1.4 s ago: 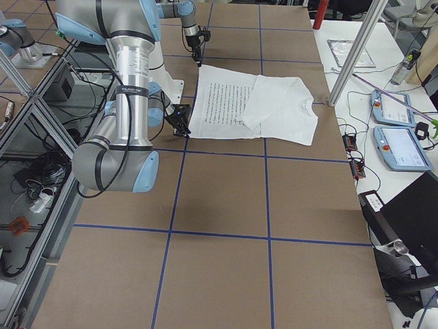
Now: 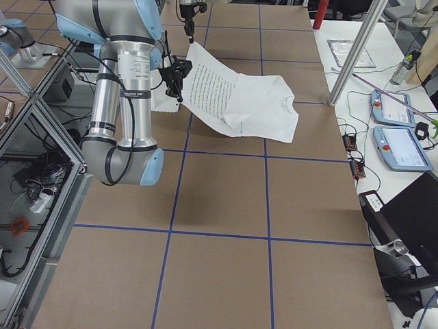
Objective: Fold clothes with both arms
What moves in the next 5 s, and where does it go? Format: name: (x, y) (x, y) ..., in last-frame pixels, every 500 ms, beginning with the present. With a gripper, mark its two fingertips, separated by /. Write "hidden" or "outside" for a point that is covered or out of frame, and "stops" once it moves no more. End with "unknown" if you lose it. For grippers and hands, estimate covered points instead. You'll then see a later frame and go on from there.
white T-shirt: (240, 100) (247, 102) (254, 103) (258, 105) stops
robot's left gripper: (192, 43)/(192, 43) (203, 39)/(203, 39) (231, 39)/(231, 40) (254, 50)/(254, 50) (268, 62)/(268, 62) (276, 67)/(276, 67) (277, 67)/(277, 68) (271, 59)/(268, 66) (249, 60)/(245, 67) (237, 71)/(235, 76) (235, 75)/(234, 77)
robot's right gripper: (181, 101)/(181, 102) (199, 91)/(199, 92) (236, 92)/(236, 92) (262, 102)/(262, 103) (271, 113)/(270, 113) (269, 120)/(269, 121) (273, 121)/(272, 125) (278, 120)/(276, 131) stops

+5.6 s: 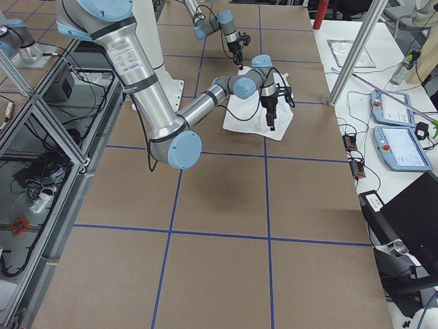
white T-shirt: (259, 104) (263, 92) (268, 83) (277, 78) (278, 78) (278, 78) (278, 78) (278, 78) (273, 82) (267, 87) (261, 92)
robot's left gripper: (241, 71)/(241, 71) (261, 57)/(261, 57) (287, 56)/(287, 56) (298, 44)/(296, 49) (293, 40)/(288, 49) (290, 41)/(285, 50) (288, 43)/(283, 52) (287, 43)/(282, 52) (286, 43)/(281, 52) (285, 44)/(281, 53) (283, 46)/(279, 54)
robot's right gripper: (275, 120)/(273, 131) (269, 112)/(267, 124) (265, 106)/(262, 118) (260, 100)/(255, 111) (263, 91)/(253, 101) (261, 92)/(252, 101) (255, 95)/(248, 102) (254, 99)/(248, 104) (251, 100)/(251, 101) (247, 102)/(246, 102) (224, 106)/(224, 107)

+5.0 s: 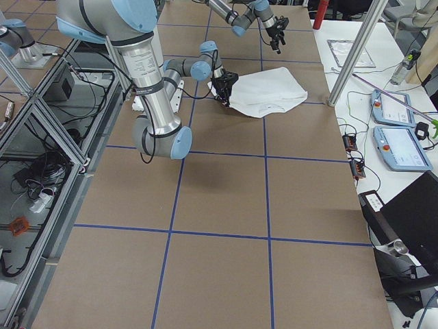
white T-shirt: (261, 92) (248, 97) stops
robot's left gripper: (283, 46)/(279, 55) (279, 49)/(275, 56) (277, 51)/(271, 57) (275, 50)/(270, 57) (273, 49)/(268, 55) stops
robot's right gripper: (223, 106)/(222, 107) (213, 103)/(210, 106) (233, 95)/(227, 105) (251, 91)/(244, 98) (258, 94)/(252, 101) (256, 100)/(251, 105) (254, 103)/(250, 107) (254, 109)/(252, 111) (250, 119)/(249, 122) (243, 94)/(241, 100) (235, 91)/(233, 97)

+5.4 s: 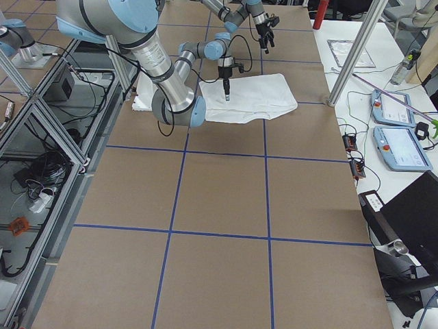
robot's left gripper: (273, 48)/(267, 54) (273, 48)/(267, 54) (272, 48)/(267, 55) (272, 48)/(267, 55) (272, 49)/(267, 55) (272, 48)/(267, 55) (272, 49)/(267, 55) (272, 49)/(267, 55) (272, 49)/(267, 55) (271, 49)/(265, 55) (256, 49)/(251, 54)
robot's right gripper: (228, 97)/(228, 101) (222, 100)/(223, 103) (221, 102)/(222, 104) (221, 104)/(222, 104) (221, 102)/(221, 103) (218, 101)/(219, 104) (218, 104)/(219, 105) (221, 104)/(221, 104) (216, 117)/(216, 117) (221, 113)/(221, 117) (230, 97)/(230, 107)

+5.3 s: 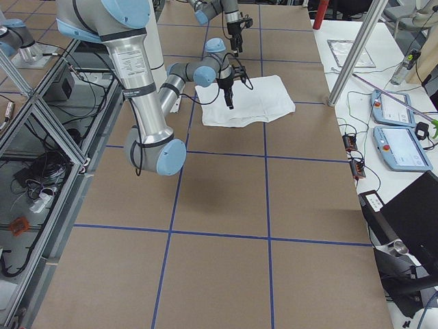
robot's left gripper: (235, 57)/(232, 61) (206, 74)/(204, 79) (199, 83)/(199, 87) (199, 84)/(198, 88) (199, 85)/(199, 89) (199, 85)/(199, 89) (199, 86)/(199, 90) (200, 88)/(199, 90) (201, 87)/(201, 87) (204, 76)/(204, 77) (204, 75)/(204, 75)
robot's right gripper: (232, 98)/(233, 111) (233, 108)/(233, 122) (233, 110)/(234, 124) (233, 110)/(234, 124) (233, 110)/(234, 124) (233, 111)/(234, 125) (233, 111)/(234, 125) (233, 111)/(234, 125) (234, 111)/(233, 125) (229, 108)/(224, 122) (220, 105)/(212, 117)

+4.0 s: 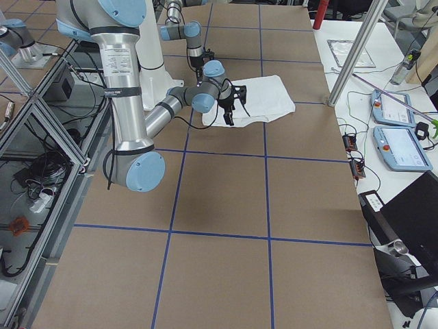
white T-shirt: (245, 101) (244, 100) (244, 98) (244, 98) (244, 98) (244, 98) (244, 98) (244, 98) (242, 97) (237, 96) (232, 95)
robot's left gripper: (202, 86)/(202, 86) (204, 76)/(204, 76) (204, 75)/(204, 75) (203, 75)/(203, 75) (202, 75)/(202, 75) (202, 75)/(202, 75) (202, 75)/(202, 75) (202, 75)/(202, 75) (202, 75)/(202, 75) (197, 59)/(197, 59) (202, 54)/(202, 54)
robot's right gripper: (234, 111)/(232, 125) (228, 108)/(222, 122) (219, 104)/(211, 116) (213, 105)/(204, 115) (209, 110)/(200, 119) (209, 111)/(201, 120) (209, 113)/(203, 119) (206, 114)/(205, 114) (205, 110)/(205, 111) (198, 94)/(197, 94) (203, 87)/(202, 87)

